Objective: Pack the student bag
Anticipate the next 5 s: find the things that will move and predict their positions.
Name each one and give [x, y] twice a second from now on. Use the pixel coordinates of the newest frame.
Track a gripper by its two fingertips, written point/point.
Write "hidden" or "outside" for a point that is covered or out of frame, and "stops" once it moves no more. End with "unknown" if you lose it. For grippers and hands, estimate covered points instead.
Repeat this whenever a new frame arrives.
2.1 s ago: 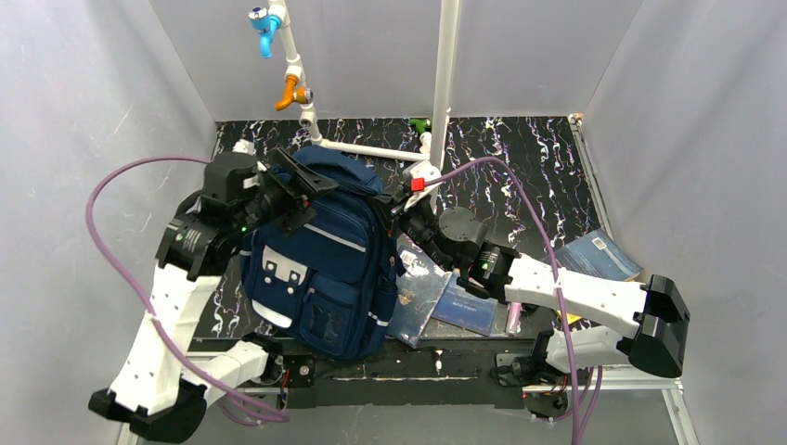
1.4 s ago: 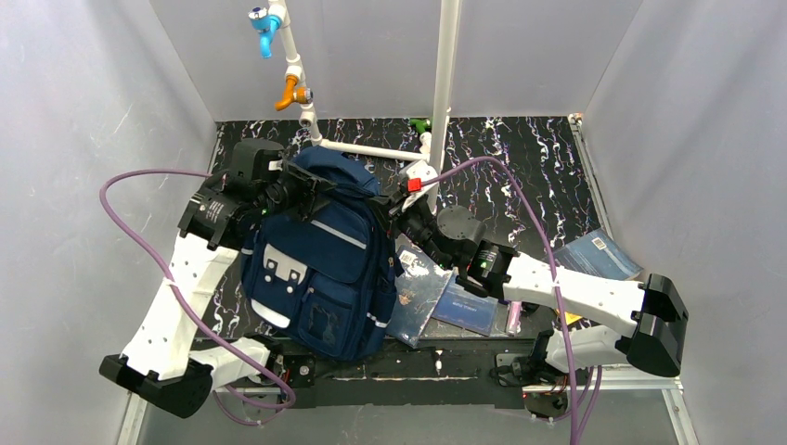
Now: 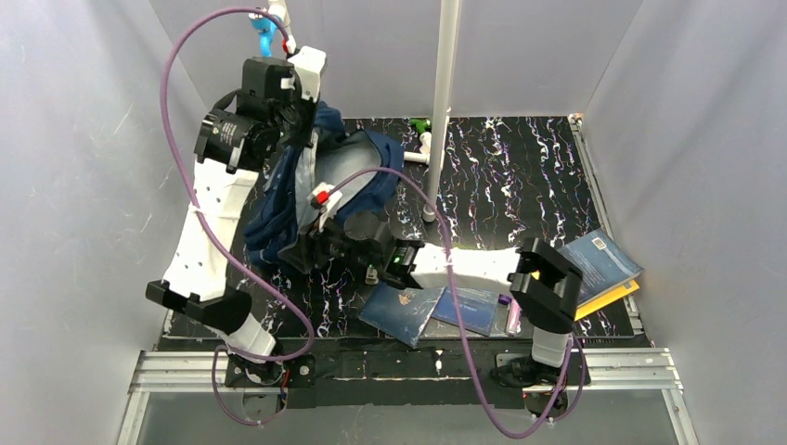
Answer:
navy blue backpack: [318, 188] [285, 227] [277, 243] [289, 248] [290, 250] [285, 249] [277, 247] [278, 245] stops
left gripper: [311, 138]/[306, 143] [287, 205]/[283, 210] [286, 232]/[281, 237] [295, 244]/[290, 248] [295, 248]/[291, 253] [316, 247]/[308, 262] [346, 245]/[333, 274] [339, 245]/[328, 268] [330, 248]/[321, 263] [322, 250]/[315, 259] [316, 253]/[310, 258]
right gripper: [280, 253]/[301, 272] [310, 264]/[332, 284] [338, 240]/[352, 255] [341, 234]/[351, 243] [352, 240]/[359, 250] [353, 237]/[359, 247] [348, 229]/[353, 240] [370, 241]/[371, 258] [397, 256]/[392, 280] [424, 270]/[413, 302] [440, 280]/[421, 312]

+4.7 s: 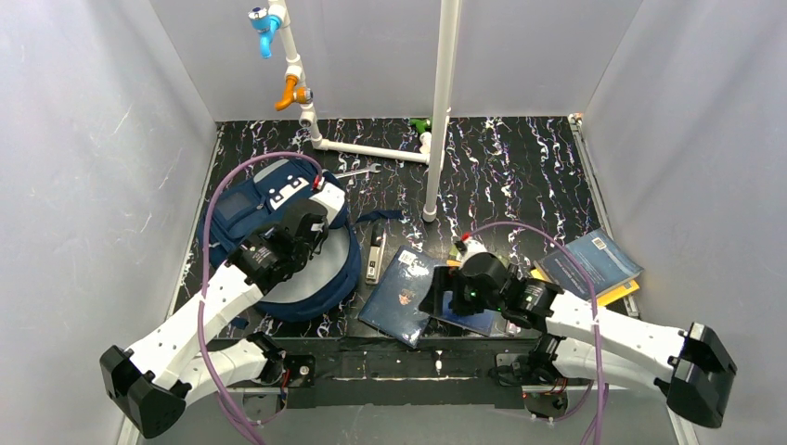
glossy dark blue book: [405, 296] [405, 296] [405, 296] [402, 294] [398, 289] [390, 282] [383, 274] [389, 282] [395, 289] stops
white and black stapler: [375, 258] [375, 258] [375, 258] [374, 257] [373, 254] [368, 245] [364, 236] [358, 228] [353, 219] stops
left gripper: [318, 251]/[312, 257] [315, 254]/[309, 259] [311, 257]/[306, 262] [311, 258]/[306, 262] [311, 258]/[306, 263] [312, 259]/[307, 264] [314, 261]/[309, 265] [313, 259]/[308, 264] [313, 258]/[308, 263] [332, 261]/[323, 270] [384, 273]/[363, 295]
right gripper: [433, 275]/[421, 310] [443, 283]/[421, 313] [454, 290]/[421, 317] [430, 300]/[419, 322] [410, 308]/[421, 325] [402, 302]/[413, 320] [392, 292]/[404, 313] [403, 290]/[415, 305] [415, 287]/[427, 298] [425, 284]/[437, 293] [433, 282]/[447, 291]

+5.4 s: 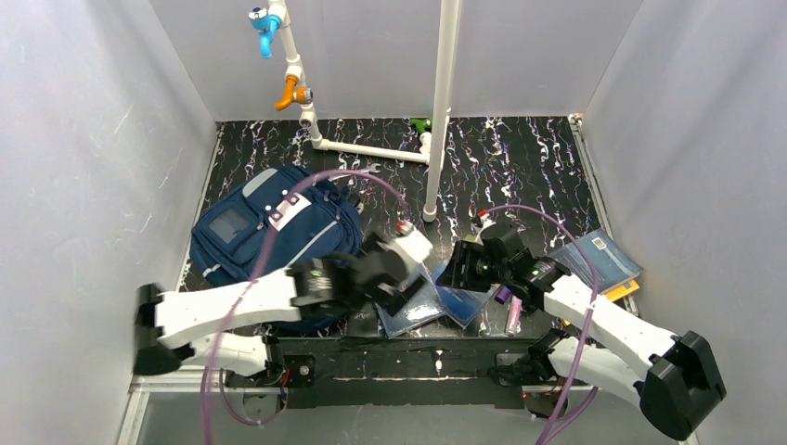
glossy dark blue book: [402, 290] [402, 290] [402, 290] [402, 289] [401, 284] [401, 284] [399, 282] [397, 279] [398, 276] [403, 260] [401, 245]
left gripper: [423, 282]/[393, 313] [438, 270]/[415, 305] [426, 243]/[407, 278] [427, 242]/[408, 278] [426, 242]/[409, 278] [427, 242]/[409, 278] [427, 241]/[412, 276] [429, 240]/[414, 275] [433, 228]/[423, 262] [420, 218]/[406, 251] [406, 230]/[385, 265]
right gripper: [439, 280]/[454, 290] [437, 309]/[459, 322] [422, 320]/[443, 333] [419, 305]/[433, 328] [420, 297]/[433, 324] [422, 299]/[434, 325] [420, 299]/[430, 324] [418, 297]/[427, 322] [420, 292]/[431, 315] [422, 276]/[428, 293] [417, 264]/[415, 275]

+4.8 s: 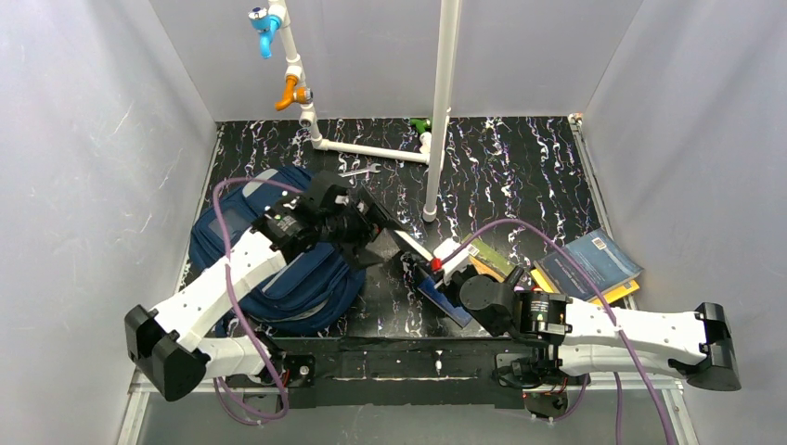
glossy dark blue book: [402, 243] [400, 247] [404, 246] [402, 232] [357, 211] [357, 209] [374, 220] [391, 230] [413, 246] [422, 260] [423, 269]
left gripper: [398, 226]/[375, 262] [416, 234]/[397, 270] [410, 241]/[391, 260] [398, 234]/[380, 242] [358, 227]/[341, 244] [356, 224]/[341, 241] [349, 224]/[341, 244] [341, 225]/[341, 247] [339, 230]/[340, 259] [360, 244]/[353, 265] [368, 247]/[356, 261]
right gripper: [419, 263]/[417, 274] [415, 264]/[412, 276] [419, 276]/[425, 296] [412, 280]/[429, 304] [376, 265]/[400, 286] [380, 241]/[401, 263] [396, 243]/[416, 262] [412, 245]/[430, 260] [429, 255]/[446, 267] [439, 267]/[454, 277] [441, 272]/[455, 281]

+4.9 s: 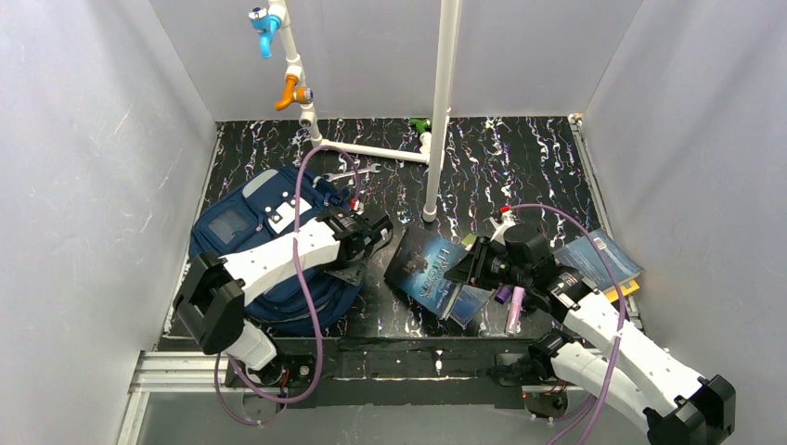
navy blue backpack: [277, 250] [275, 249] [274, 248] [279, 250] [292, 254] [305, 258] [306, 259] [299, 258] [291, 258] [283, 256] [278, 256]
glossy dark blue book: [428, 270] [407, 265] [385, 260] [372, 252] [357, 247] [342, 242] hidden hidden hidden hidden hidden
left gripper: [371, 251]/[359, 266] [356, 235]/[346, 246] [341, 219]/[333, 227] [336, 213]/[329, 219] [335, 215]/[328, 220] [334, 216]/[326, 221] [327, 220]/[320, 224] [317, 225]/[310, 230] [351, 232]/[341, 245] [425, 240]/[410, 269] [468, 246]/[453, 284]
right gripper: [445, 274]/[459, 283] [428, 266]/[443, 273] [411, 257]/[427, 264] [397, 248]/[414, 255] [376, 243]/[393, 251] [356, 238]/[372, 247] [338, 237]/[352, 249] [323, 239]/[332, 253] [354, 253]/[362, 271] [430, 279]/[440, 300] [476, 294]/[486, 316]

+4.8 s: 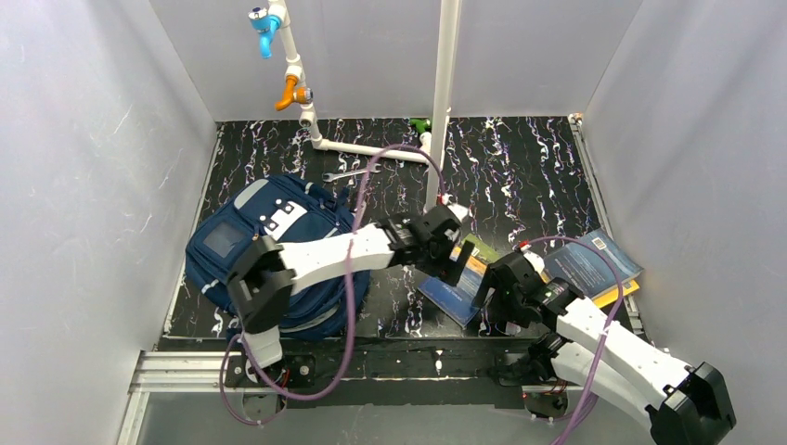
blue and green paperback: [466, 282] [462, 275] [457, 269] [452, 265] [447, 258] [445, 255] [444, 254] [444, 254] [446, 256] stops
left gripper: [471, 246]/[454, 284] [463, 246]/[450, 283] [454, 247]/[447, 283] [456, 250]/[450, 284] [479, 277]/[474, 298] [490, 284]/[485, 300] [470, 258]/[462, 279] [430, 215]/[417, 245] [429, 235]/[403, 249] [429, 244]/[398, 251] [431, 249]/[399, 258]
right gripper: [478, 295]/[488, 318] [473, 291]/[483, 312] [468, 287]/[478, 306] [468, 286]/[478, 305] [478, 286]/[486, 303] [488, 271]/[488, 290] [481, 261]/[482, 282] [456, 268]/[471, 289] [454, 265]/[468, 284] [456, 260]/[467, 278] [457, 255]/[469, 273]

